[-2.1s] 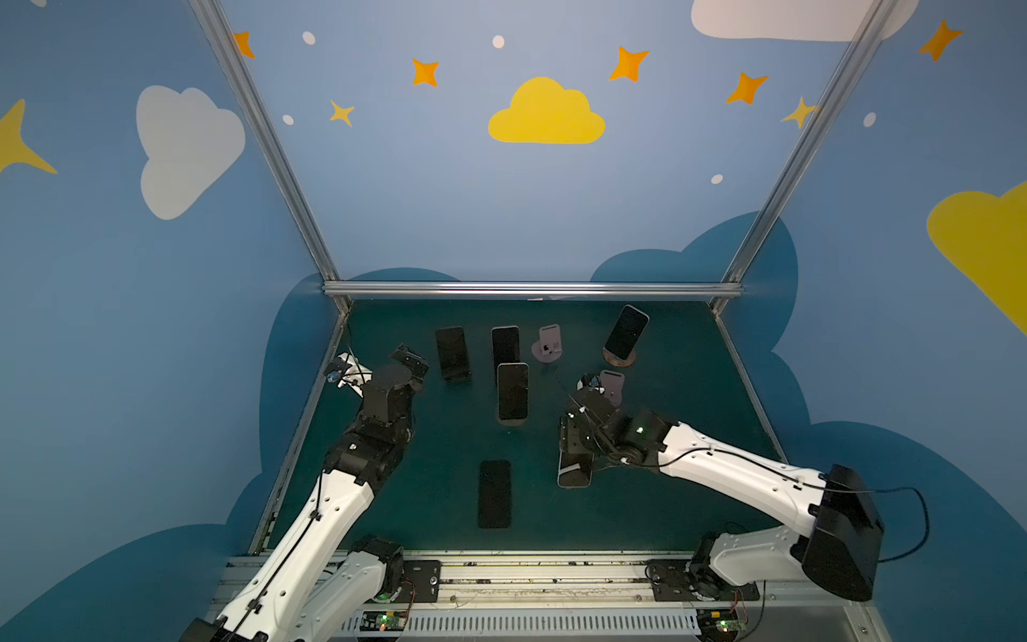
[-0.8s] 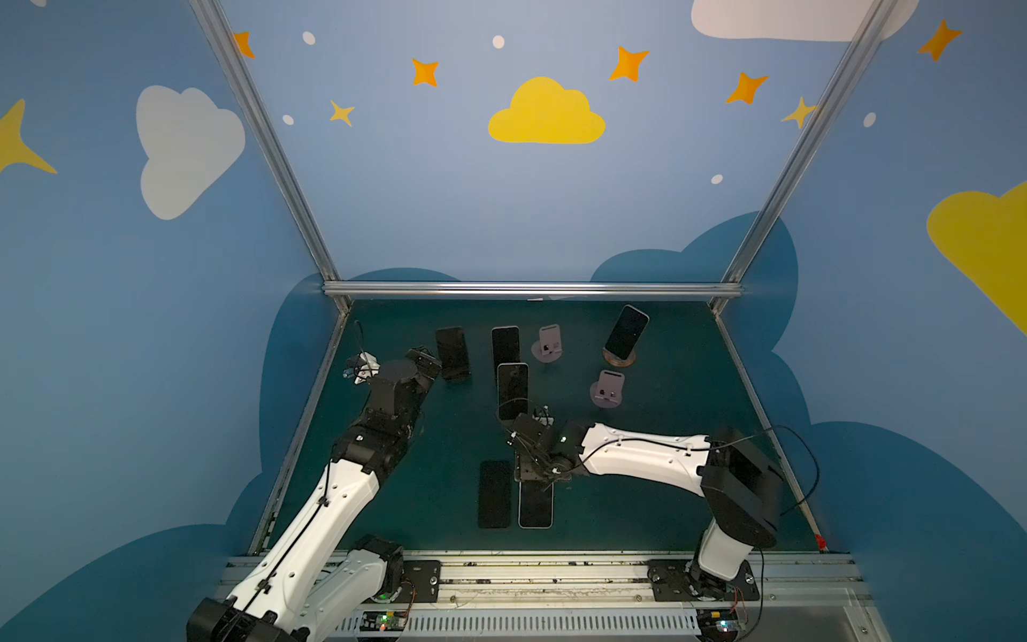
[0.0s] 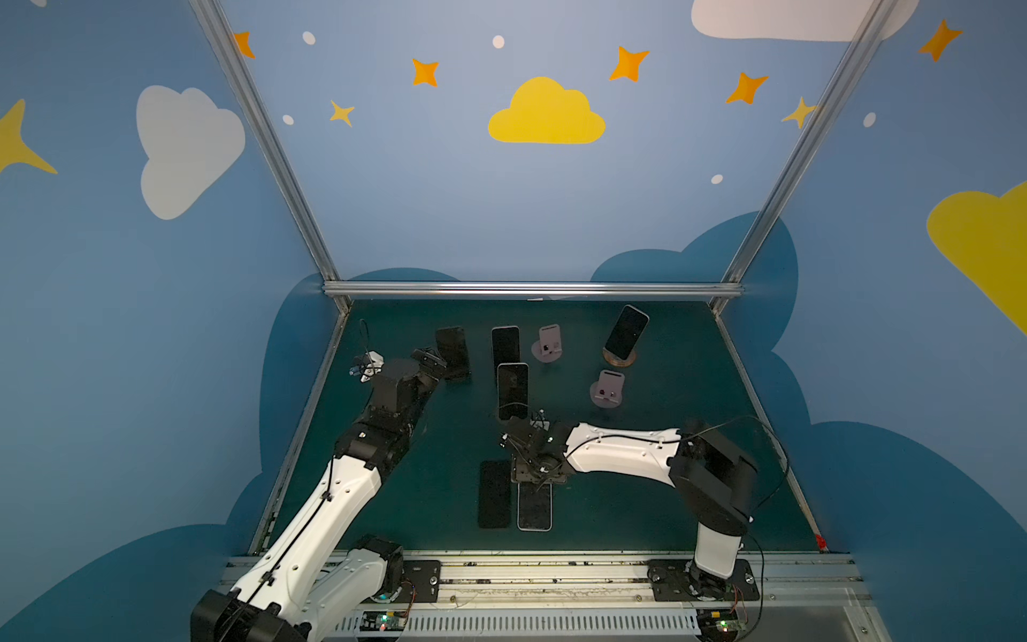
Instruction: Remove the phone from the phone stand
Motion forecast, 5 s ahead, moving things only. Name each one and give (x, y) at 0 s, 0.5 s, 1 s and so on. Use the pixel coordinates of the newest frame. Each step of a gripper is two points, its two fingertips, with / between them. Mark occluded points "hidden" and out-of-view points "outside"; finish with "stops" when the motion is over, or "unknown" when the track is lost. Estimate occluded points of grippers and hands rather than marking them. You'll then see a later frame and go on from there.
left gripper: (424, 351)/(443, 366) (425, 351)/(444, 366) (428, 350)/(446, 365) (428, 350)/(446, 364) (428, 350)/(446, 364) (429, 347)/(447, 361) (448, 350)/(464, 367) (477, 358)/(492, 380) (504, 364)/(516, 390) (506, 363)/(517, 389) (498, 359)/(510, 385)
right gripper: (515, 481)/(554, 481) (515, 481)/(554, 481) (515, 483)/(554, 484) (514, 484)/(554, 485) (510, 485)/(558, 485) (507, 484)/(565, 484) (536, 467)/(587, 470) (583, 441)/(622, 448) (621, 414)/(649, 423) (609, 392)/(639, 400) (599, 382)/(636, 390)

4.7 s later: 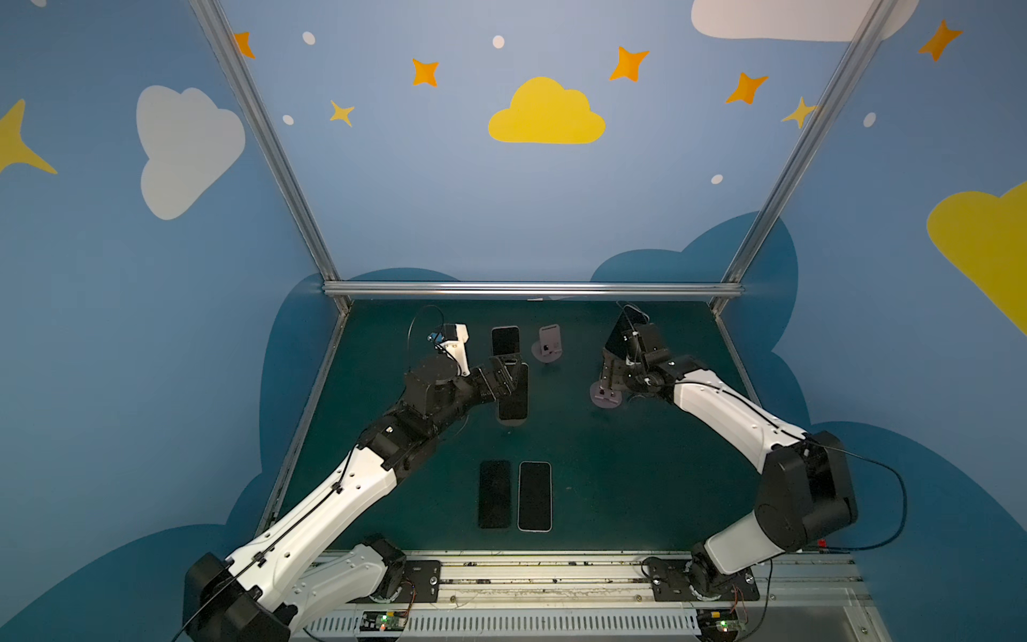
purple phone stand: (607, 390) (607, 390) (605, 389) (602, 388) (601, 389) (600, 390) (598, 391) (594, 399) (587, 409) stops
left gripper: (502, 363)/(513, 388) (496, 356)/(507, 382) (491, 353)/(503, 379) (486, 348)/(499, 374) stops
right gripper: (602, 387)/(632, 395) (597, 379)/(639, 387) (595, 381)/(637, 390) (591, 380)/(631, 388) (588, 377)/(629, 386) (593, 372)/(631, 384) (595, 372)/(631, 384) (593, 381)/(630, 392) (588, 398)/(628, 406) (573, 406)/(614, 411) (564, 383)/(602, 384)

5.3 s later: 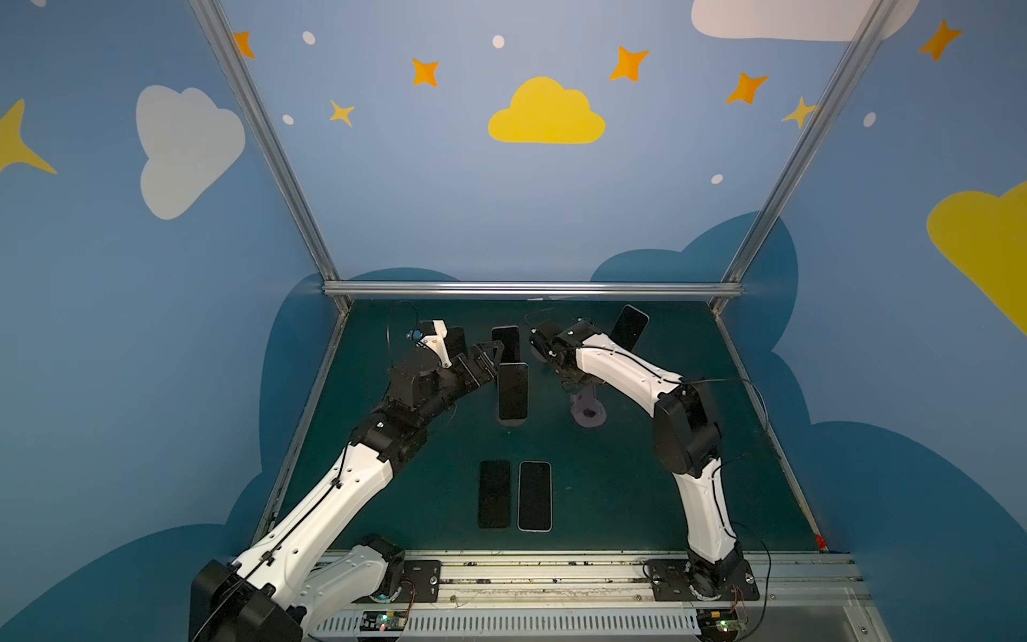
purple phone stand: (587, 408) (591, 414) (600, 424) (602, 427) (605, 427) (605, 427) (603, 426) (601, 424) (600, 420) (594, 399) (585, 367)
right gripper: (565, 387)/(597, 382) (570, 402)/(602, 396) (581, 420)/(617, 415) (585, 437)/(622, 437) (590, 437)/(623, 448) (592, 437)/(627, 448) (590, 435)/(618, 445) (589, 432)/(611, 442) (589, 427)/(610, 439) (584, 407)/(605, 419) (576, 374)/(594, 382)

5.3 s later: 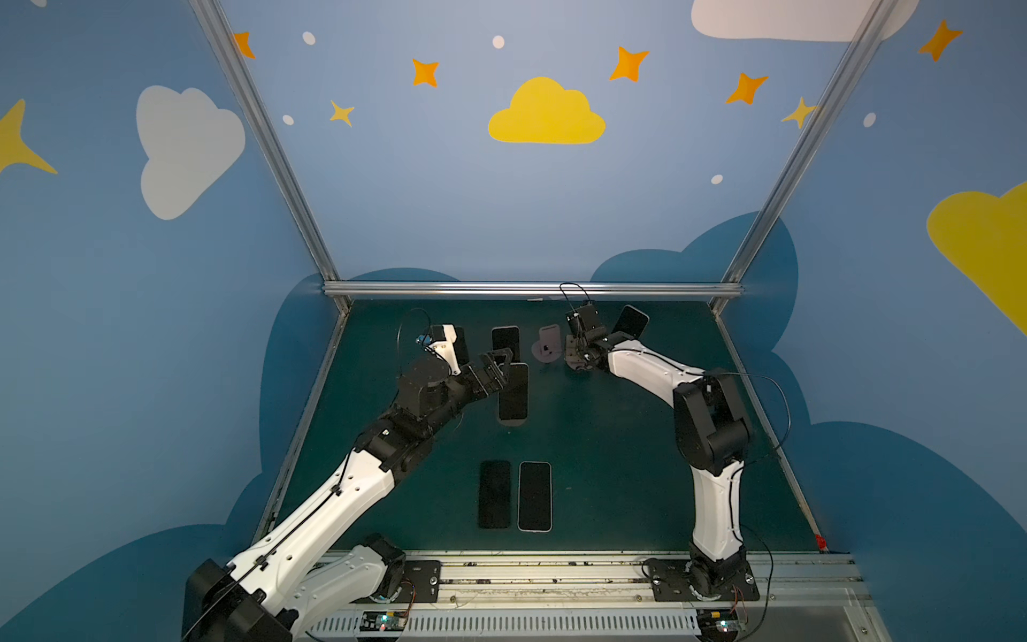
right gripper: (571, 356)/(587, 363) (575, 345)/(591, 351) (566, 338)/(591, 345) (565, 328)/(592, 335) (578, 321)/(606, 328) (602, 318)/(633, 324) (602, 314)/(635, 322) (604, 317)/(638, 326) (606, 320)/(639, 330) stops

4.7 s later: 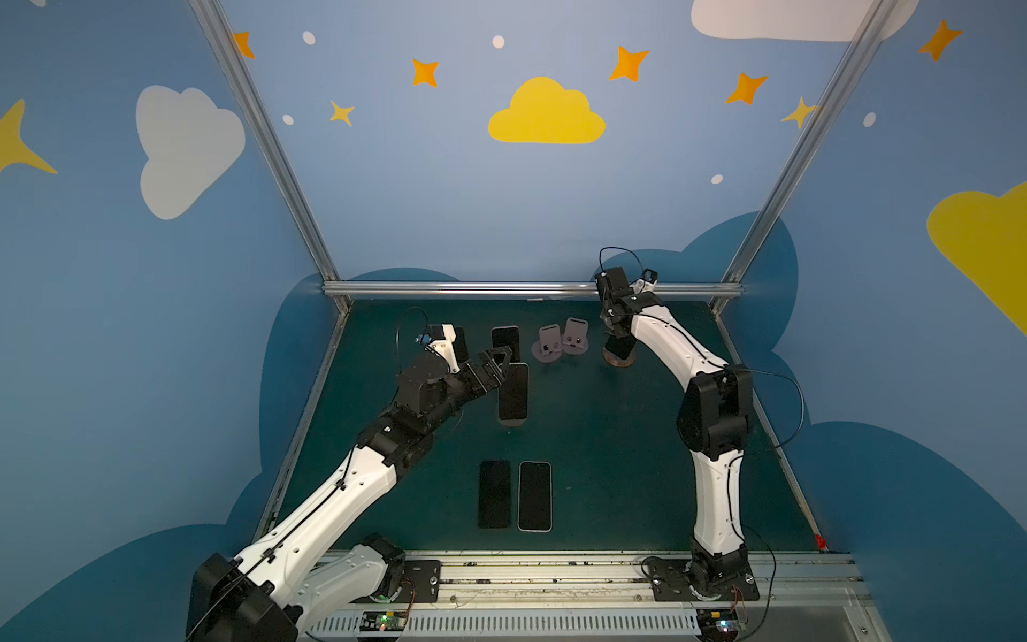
black phone with grey rim: (626, 332) (626, 332) (626, 332) (626, 332) (625, 331) (623, 329) (621, 326) (620, 329) (620, 344) (622, 366) (624, 389)
right gripper: (605, 324)/(639, 334) (604, 328)/(639, 339) (603, 331)/(639, 343) (604, 334)/(637, 344) (605, 335)/(635, 345) (603, 334)/(635, 343) (602, 332)/(634, 342) (600, 335)/(633, 344) (601, 352)/(634, 360) (604, 376)/(637, 384) (608, 401)/(640, 408)

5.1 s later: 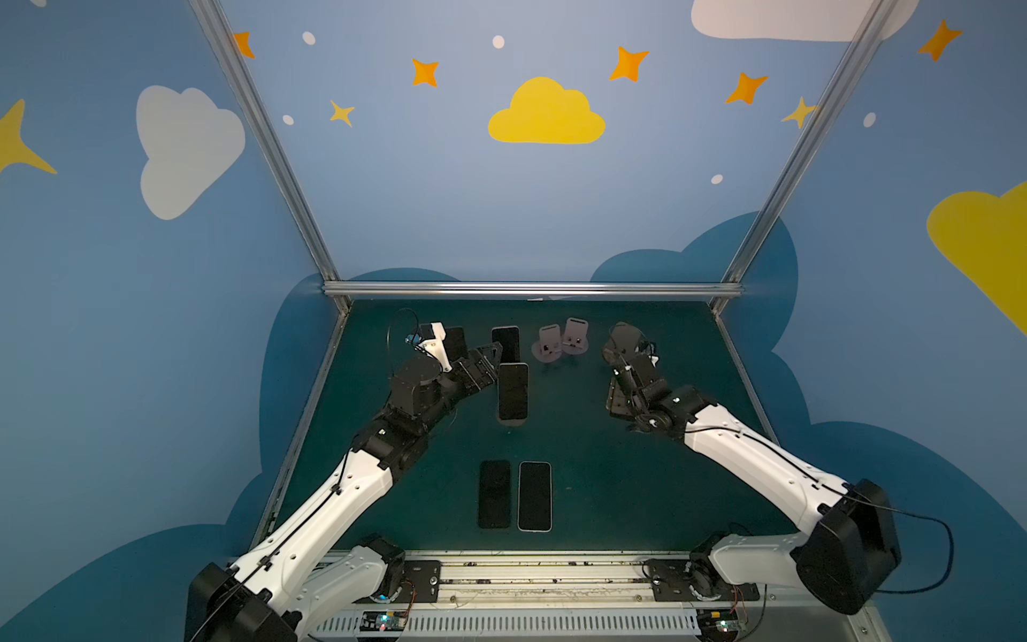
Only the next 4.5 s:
black phone with grey rim: (624, 393) (618, 437) (599, 471) (591, 486) (586, 496) (579, 501) stops
right gripper: (608, 406)/(640, 412) (602, 448)/(636, 455) (583, 483)/(617, 485) (575, 490)/(609, 489) (569, 490)/(605, 487) (560, 493)/(599, 488) (557, 491)/(595, 486) (557, 490)/(595, 488) (556, 490)/(600, 490) (552, 493)/(603, 493)

